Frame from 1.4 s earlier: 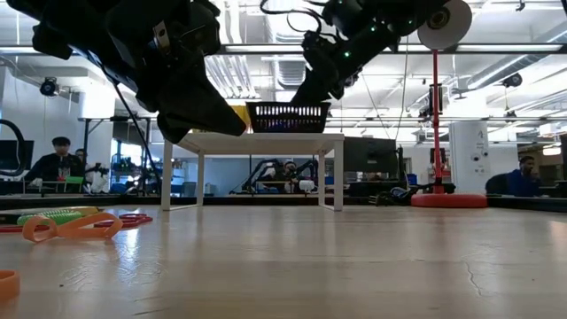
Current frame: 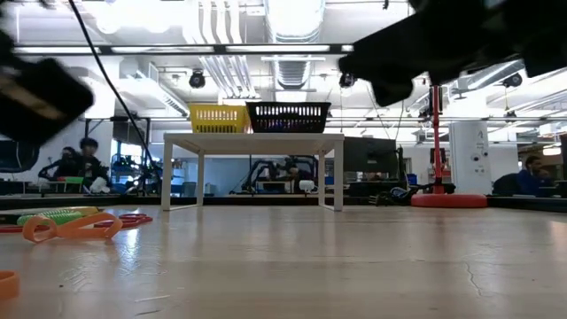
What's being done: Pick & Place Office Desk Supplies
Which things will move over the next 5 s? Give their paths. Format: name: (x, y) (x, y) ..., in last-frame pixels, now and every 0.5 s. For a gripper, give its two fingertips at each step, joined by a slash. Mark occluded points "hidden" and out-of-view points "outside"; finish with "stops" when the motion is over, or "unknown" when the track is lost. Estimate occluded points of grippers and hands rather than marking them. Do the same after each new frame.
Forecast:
orange rubber wristband: (4, 284) (32, 256) (59, 228) (87, 200) (266, 82) (271, 89) hidden hidden hidden hidden hidden
robot's left gripper: outside outside outside (95, 189)/(94, 189) (267, 68)/(267, 68) (274, 62)/(274, 62) (272, 105)/(273, 105) (267, 99)/(274, 100) (257, 85)/(265, 85) (202, 85)/(203, 83) (99, 177)/(75, 175)
robot's right gripper: (354, 54)/(342, 66) (317, 62)/(309, 71) (319, 68)/(311, 76) (319, 68)/(311, 76) (323, 79)/(315, 87) (322, 79)/(314, 87) (319, 77)/(312, 84) (320, 78)/(312, 86) (320, 76)/(312, 85) (320, 76)/(312, 86) (312, 77)/(306, 85)

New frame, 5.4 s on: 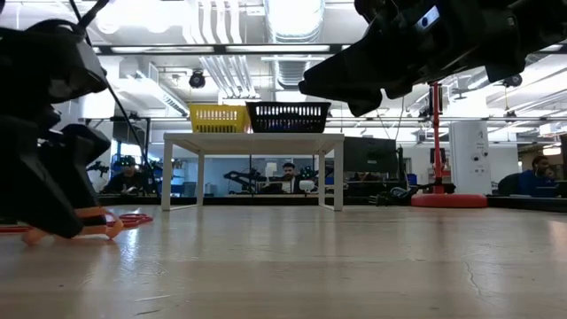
twisted orange rubber wristband: (74, 225) (79, 222) (157, 170) (235, 117) (283, 93) hidden hidden hidden hidden hidden hidden
robot's left gripper: (100, 228)/(75, 235) (115, 227)/(114, 228) (298, 111)/(298, 111) (319, 59)/(320, 58) (284, 100)/(286, 99) (262, 107)/(271, 104) (199, 77)/(202, 73) (138, 143)/(128, 144) (147, 212)/(140, 223) (145, 228)/(145, 229) (219, 146)/(219, 146)
robot's right gripper: (306, 81)/(301, 89) (306, 81)/(302, 89) (321, 84)/(315, 94) (371, 99)/(362, 109) (356, 105)/(350, 113) (349, 107)/(345, 114) (348, 107)/(343, 113) (333, 106)/(331, 112) (332, 105)/(329, 111) (332, 105)/(329, 111) (324, 103)/(322, 109)

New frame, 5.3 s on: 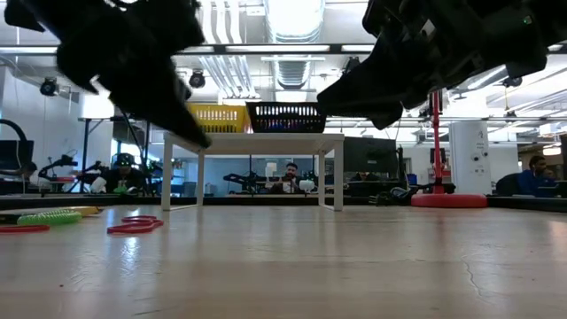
looped red elastic band: (136, 224) (136, 223) (137, 223) (194, 165) (265, 94) (292, 55) (292, 41) (299, 48) (310, 77) hidden hidden
robot's left gripper: (211, 145)/(210, 145) (156, 213)/(153, 218) (151, 230)/(151, 230) (209, 167)/(209, 167) (273, 63)/(273, 63) (289, 25)/(289, 25) (294, 9)/(294, 9) (295, 4)/outside (239, 40)/(241, 22) (229, 89)/(231, 73) (236, 94)/(238, 79)
robot's right gripper: (319, 102)/(318, 110) (320, 102)/(318, 110) (320, 102)/(318, 110) (319, 101)/(317, 108) (306, 70)/(305, 85) (287, 23)/(288, 43) (281, 19)/(283, 32) (282, 26)/(282, 26) (295, 80)/(295, 80) (250, 45)/(250, 45) (271, 75)/(271, 75)

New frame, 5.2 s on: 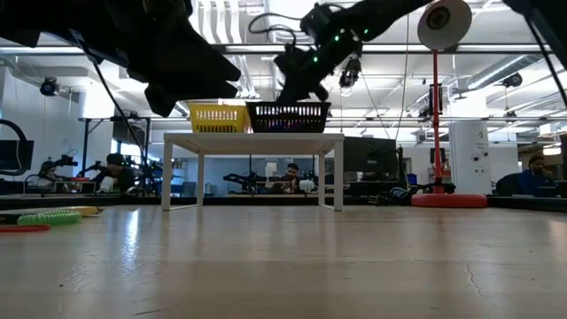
green spiral coil bracelet: (50, 219) (50, 219) (50, 219) (50, 219) (50, 219) (50, 219) (69, 220) (146, 223) stops
Crayola crayon box: (46, 214) (46, 214) (46, 214) (46, 214) (46, 214) (46, 214) (73, 215) (158, 217) (159, 217) (165, 217) (172, 217)
robot's left gripper: (237, 92)/(239, 76) (237, 92)/(239, 75) (237, 91)/(239, 75) (232, 89)/(233, 72) (150, 150)/(152, 141) (25, 190)/(26, 190) (61, 212)/(61, 212) (201, 204)/(201, 204) (172, 163)/(172, 163) (90, 217)/(90, 217) (119, 224)/(119, 224)
robot's right gripper: (276, 103)/(276, 103) (284, 117)/(288, 118) (286, 78)/(293, 81) (290, 61)/(291, 65) (309, 115)/(306, 117) (288, 110)/(287, 112) (285, 106)/(284, 108) (285, 107)/(285, 108) (279, 115)/(281, 122) (222, 156)/(232, 172) (203, 198)/(215, 213)

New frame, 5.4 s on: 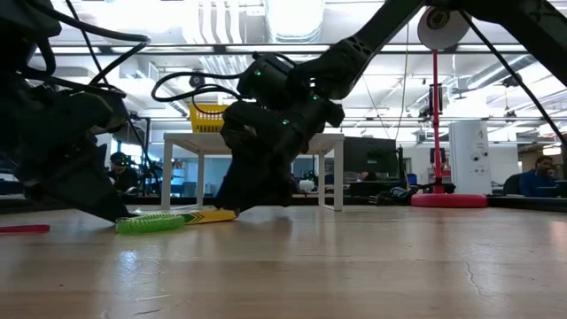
Crayola crayon box: (177, 217) (184, 218) (202, 195) (216, 181) (226, 181) (234, 176) (241, 169) (243, 167) (238, 161) (236, 156) (234, 125)
robot's left gripper: (127, 224)/(127, 224) (129, 220)/(129, 220) (157, 157)/(157, 154) (179, 147)/(188, 131) (207, 169)/(212, 164) (212, 166)/(213, 166) (222, 158)/(222, 158) (223, 158)/(224, 157) (224, 162)/(227, 158) (230, 161)/(233, 159) (237, 146)/(237, 144)
robot's right gripper: (216, 204)/(223, 214) (234, 213)/(235, 213) (237, 170)/(237, 170) (233, 116)/(233, 116) (232, 113)/(232, 113) (239, 103)/(240, 108) (285, 145)/(285, 151) (269, 133)/(267, 138) (266, 132)/(265, 133) (260, 123)/(260, 123) (289, 83)/(288, 88)

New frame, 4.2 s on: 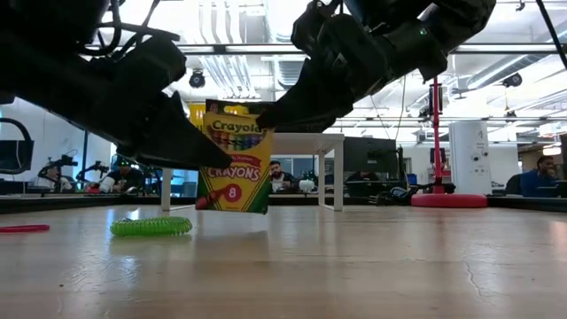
Crayola crayon box: (236, 157) (237, 155) (233, 105) (233, 32) (228, 78) (226, 90) (224, 103) (220, 114) (225, 105) stops
robot's left gripper: (224, 170)/(229, 166) (233, 158)/(234, 158) (231, 107)/(231, 105) (229, 31)/(230, 30) (225, 78)/(226, 76) (224, 101)/(226, 99) (221, 105)/(223, 103) (218, 110)/(224, 102) (223, 102)/(224, 101) (218, 104)/(219, 101) (221, 102)/(224, 97)
robot's right gripper: (260, 123)/(260, 123) (261, 120)/(261, 121) (322, 51)/(319, 60) (348, 44)/(345, 50) (330, 50)/(327, 56) (309, 60)/(308, 65) stops

